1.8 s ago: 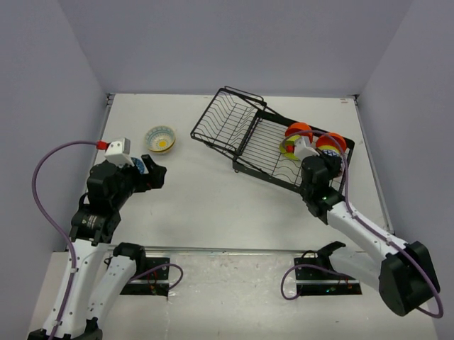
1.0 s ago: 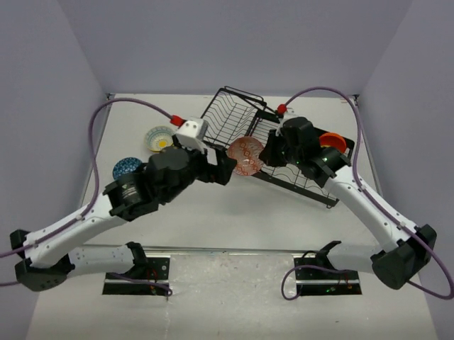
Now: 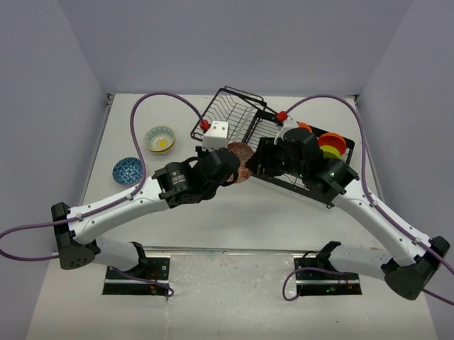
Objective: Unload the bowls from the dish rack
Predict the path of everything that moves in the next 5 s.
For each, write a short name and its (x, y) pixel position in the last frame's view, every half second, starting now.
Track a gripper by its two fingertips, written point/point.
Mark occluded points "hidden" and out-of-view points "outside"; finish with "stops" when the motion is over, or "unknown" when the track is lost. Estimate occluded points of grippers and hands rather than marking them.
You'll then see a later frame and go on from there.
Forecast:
red patterned bowl: (237, 162) (125, 128) (125, 151) (129, 165) (128, 168) (130, 169) stops
robot's left gripper: (217, 156)/(218, 157) (98, 145)/(99, 145) (116, 162)/(116, 161) (123, 179)/(123, 179) (118, 180)/(121, 176) (112, 183)/(123, 161) (122, 180)/(122, 179) (122, 185)/(125, 179) (108, 176)/(122, 156) (129, 160)/(154, 154) (141, 170)/(167, 167)
robot's right gripper: (247, 164)/(258, 163) (255, 164)/(278, 162) (271, 182)/(293, 176) (276, 187)/(297, 180) (275, 188)/(296, 181) (273, 189)/(294, 181) (268, 189)/(290, 182) (268, 189)/(290, 182) (267, 185)/(291, 178) (283, 160)/(304, 147) (291, 145)/(302, 132)

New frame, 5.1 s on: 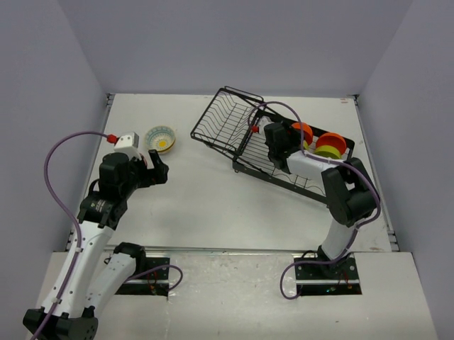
lime green bowl: (294, 147) (294, 147) (295, 144) (297, 133) (291, 134) (273, 149) (264, 170) (256, 176) (200, 176) (182, 186) (181, 182)
robot's left gripper: (141, 170)/(167, 167) (142, 170)/(168, 167) (143, 169)/(168, 167) (143, 169)/(168, 167) (144, 169)/(169, 167) (182, 161)/(207, 165) (234, 168)/(255, 175) (242, 169)/(242, 169) (177, 174)/(178, 174) (170, 192)/(170, 192) (168, 188)/(169, 188)
robot's right gripper: (293, 144)/(302, 133) (302, 140)/(304, 138) (304, 138)/(305, 137) (303, 127)/(304, 126) (305, 125)/(307, 125) (285, 150)/(286, 150) (275, 171)/(277, 171) (269, 179)/(270, 179) (260, 180)/(281, 178) (265, 183)/(288, 179) (267, 184)/(291, 178)

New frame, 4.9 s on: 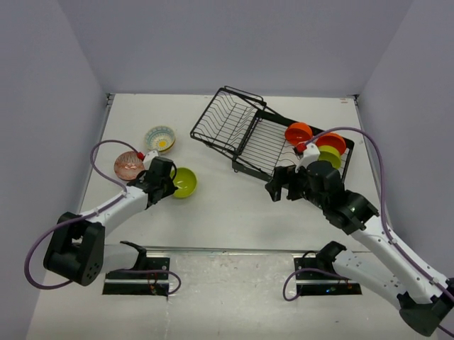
lime green bowl: (326, 158) (326, 158) (326, 158) (326, 158) (326, 158) (326, 158) (326, 158) (326, 158) (326, 158) (326, 157) (307, 148)
robot's left gripper: (169, 188)/(170, 188) (152, 188)/(174, 179) (127, 166)/(154, 160) (130, 172)/(157, 166) (133, 172)/(160, 166) (133, 172)/(160, 167) (131, 171)/(159, 166) (129, 171)/(157, 166) stops
robot's right gripper: (267, 185)/(290, 179) (269, 167)/(295, 163) (291, 145)/(312, 131) (302, 153)/(318, 136) (322, 162)/(340, 147) (328, 152)/(341, 142) (329, 156)/(336, 149) (336, 153)/(338, 152) (337, 153)/(338, 152) (338, 152)/(339, 151) (344, 143)/(345, 142)

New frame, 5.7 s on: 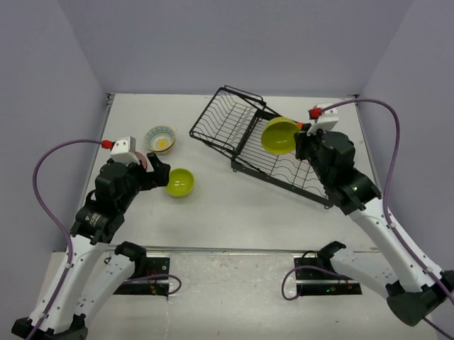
lime green bowl: (280, 135) (231, 162) (221, 174) (213, 171) (188, 166) (170, 171) (175, 177) (178, 179) (181, 180) stops
robot's left gripper: (143, 168)/(169, 165) (193, 159)/(218, 166) (205, 167)/(205, 167) (201, 168)/(204, 169) (165, 164)/(165, 164) (156, 178)/(156, 178) (163, 182)/(164, 182) (164, 184)/(165, 184) (167, 183)/(167, 182) (158, 183)/(177, 178) (131, 158)/(158, 152)
robot's right gripper: (295, 134)/(296, 134) (240, 163)/(240, 162) (235, 173)/(236, 173) (232, 174)/(233, 174) (221, 173)/(246, 167) (249, 177)/(273, 172) (255, 184)/(279, 178) (253, 186)/(278, 180) (251, 189)/(275, 182) (250, 188)/(274, 181) (278, 148)/(305, 142)

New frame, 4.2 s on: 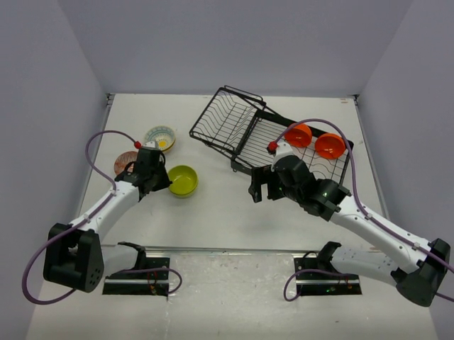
orange bowl: (298, 135) (298, 135) (298, 135) (298, 135) (298, 135) (299, 135) (299, 134) (302, 133) (305, 133) (307, 132) (310, 122)
robot's left gripper: (167, 182)/(168, 182) (155, 183)/(179, 177) (120, 167)/(147, 159) (123, 174)/(151, 167) stops
robot's right gripper: (250, 189)/(274, 182) (253, 178)/(277, 173) (285, 148)/(307, 135) (303, 141)/(315, 126) (306, 131)/(310, 125) (308, 128)/(309, 126) (309, 126)/(310, 125) (313, 126)/(314, 125) (315, 126)/(316, 125) (317, 125)/(317, 124) (322, 115)/(323, 115)

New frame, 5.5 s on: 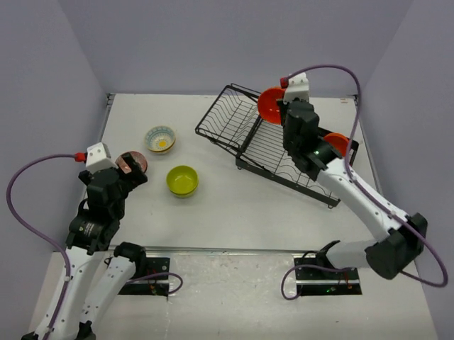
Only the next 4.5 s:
orange bowl: (275, 106) (238, 177) (217, 204) (213, 205) stops
robot's right gripper: (294, 101)/(295, 101) (242, 196)/(243, 195) (225, 203)/(226, 202) (221, 205)/(230, 202) (255, 161)/(281, 155) (315, 147)/(333, 130) (332, 144)/(344, 125) (340, 140)/(345, 132) (346, 138)/(346, 137) (346, 137)/(346, 137)

